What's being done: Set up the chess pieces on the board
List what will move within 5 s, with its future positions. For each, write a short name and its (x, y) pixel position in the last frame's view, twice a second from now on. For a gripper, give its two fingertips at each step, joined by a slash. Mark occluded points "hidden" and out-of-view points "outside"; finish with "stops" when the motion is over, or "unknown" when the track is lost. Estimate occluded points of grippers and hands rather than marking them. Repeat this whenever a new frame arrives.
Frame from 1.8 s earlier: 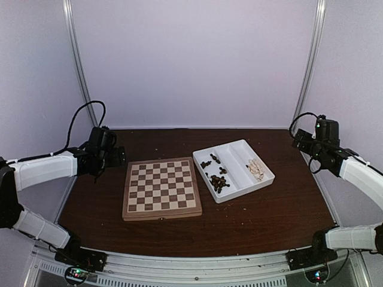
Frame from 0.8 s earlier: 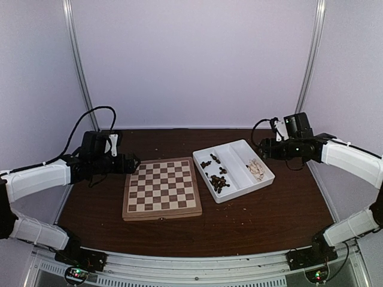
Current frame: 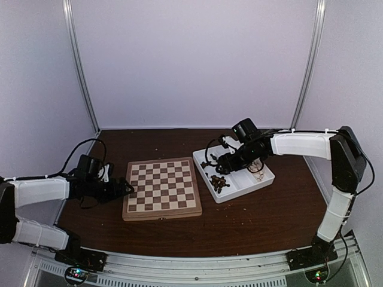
wooden chessboard: (162, 188) (169, 187) (172, 187) stops
dark pawn: (216, 182) (216, 181) (217, 181) (217, 181) (217, 181) (217, 181) (217, 181) (216, 181) (212, 176) (206, 174) (201, 172)
robot's left gripper: (118, 196)/(134, 190) (134, 193)/(146, 185) (127, 187)/(141, 181) (118, 181)/(134, 177) (117, 178)/(133, 175) (136, 176)/(150, 173) (139, 171)/(153, 168) (141, 169)/(154, 167) (171, 169)/(182, 166) (191, 163)/(198, 158) (196, 166)/(201, 161)
robot's right gripper: (216, 171)/(228, 167) (214, 177)/(224, 173) (215, 177)/(225, 174) (216, 178)/(224, 175) (217, 179)/(221, 177) (218, 171)/(223, 170) (217, 180)/(223, 178) (219, 181)/(221, 180) (217, 172)/(219, 171) (205, 173)/(206, 172) (201, 173)/(203, 172)

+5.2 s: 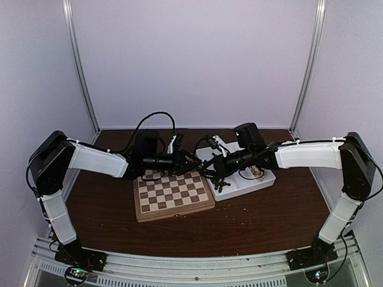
dark pawn: (199, 170) (197, 170) hidden hidden hidden hidden hidden (144, 200) stops
robot's left gripper: (198, 167)/(201, 163) (197, 167)/(198, 166) (164, 168)/(166, 168) (144, 196)/(146, 197) (143, 196)/(146, 197) (144, 194)/(149, 196) (143, 194)/(149, 196) (142, 197)/(146, 198) (142, 198)/(147, 199) (137, 189)/(149, 194) (149, 173)/(161, 178)
robot's right gripper: (200, 172)/(202, 171) (200, 174)/(201, 173) (206, 172)/(209, 171) (210, 169)/(212, 168) (210, 169)/(212, 168) (210, 169)/(212, 169) (210, 170)/(213, 169) (210, 170)/(213, 169) (210, 170)/(213, 169) (210, 170)/(212, 170) (205, 171)/(208, 171)

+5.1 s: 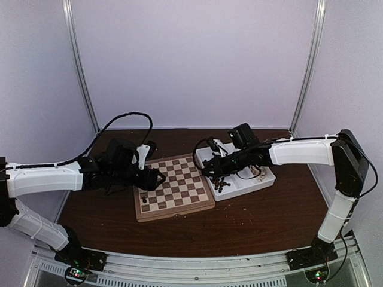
stout dark chess piece: (203, 172) (197, 176) (191, 174) (185, 166) (182, 162) (182, 160) (184, 183) (189, 247) (190, 251) stops
robot's left gripper: (153, 174)/(165, 179) (159, 176)/(170, 180) (171, 173)/(185, 183) (181, 167)/(190, 188) (183, 157)/(192, 176) (183, 153)/(192, 172) (183, 154)/(191, 170) (178, 160)/(188, 177) (160, 165)/(174, 179) (147, 182)/(164, 187) (137, 182)/(154, 187)
robot's right gripper: (202, 174)/(205, 174) (196, 181)/(199, 182) (190, 175)/(192, 177) (184, 166)/(186, 168) (180, 161)/(181, 164) (179, 159)/(181, 162) (180, 160)/(181, 163) (184, 169)/(185, 171) (208, 195)/(211, 196) (204, 226)/(212, 223) (190, 249)/(203, 241)

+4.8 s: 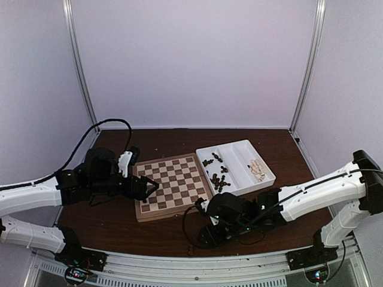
stout dark chess piece: (190, 251) hidden hidden hidden hidden hidden (184, 190) (192, 194) (194, 199) stops
robot's left gripper: (141, 181)/(158, 186) (133, 182)/(151, 187) (130, 181)/(148, 187) (131, 182)/(149, 188) (132, 183)/(150, 189) (135, 180)/(152, 189) (141, 167)/(157, 180) (142, 161)/(158, 178) stops
robot's right gripper: (198, 241)/(209, 235) (184, 255)/(198, 246) (189, 256)/(199, 250) (193, 252)/(197, 250) (196, 242)/(198, 241) (197, 204)/(199, 204) (185, 192)/(186, 193) (192, 194)/(193, 195) (192, 199)/(193, 201) (192, 198)/(194, 200) (187, 184)/(199, 199)

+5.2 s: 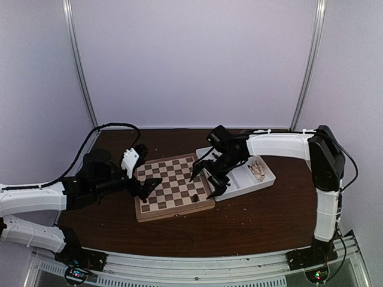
robot's left gripper: (146, 162)/(162, 180) (162, 162)/(178, 176) (182, 174)/(197, 184) (196, 181)/(209, 191) (196, 188)/(206, 195) (194, 193)/(202, 198) (198, 194)/(199, 195) (184, 194)/(185, 195) (162, 198)/(164, 199) (157, 199)/(159, 200) (155, 200)/(157, 201)
robot's right gripper: (191, 181)/(207, 198) (220, 153)/(238, 160) (234, 169)/(251, 164) (238, 166)/(256, 162) stops

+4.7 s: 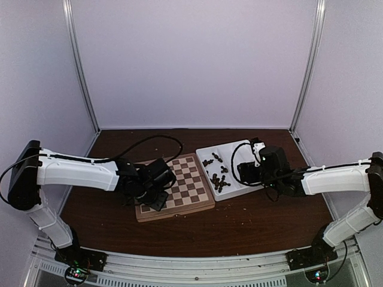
tall dark chess piece: (221, 187) (221, 187) (221, 187) (221, 187) (221, 187) (221, 187) (221, 187) (224, 186) (227, 179) (224, 174) (227, 174)
robot's left gripper: (157, 199)/(158, 200) (155, 201)/(157, 202) (153, 200)/(159, 203) (157, 186)/(165, 190) (147, 174)/(158, 178) (142, 176)/(154, 180) (137, 175)/(149, 179) (138, 177)/(150, 181) (142, 177)/(153, 182) (160, 177)/(171, 182) (175, 175)/(185, 179)
robot's right gripper: (238, 167)/(256, 164) (238, 167)/(256, 164) (237, 168)/(255, 165) (235, 168)/(249, 166) (223, 166)/(232, 165) (223, 177)/(230, 178) (221, 179)/(228, 180) (223, 177)/(226, 177) (223, 169)/(225, 169) (218, 165)/(220, 165) (222, 168)/(224, 168)

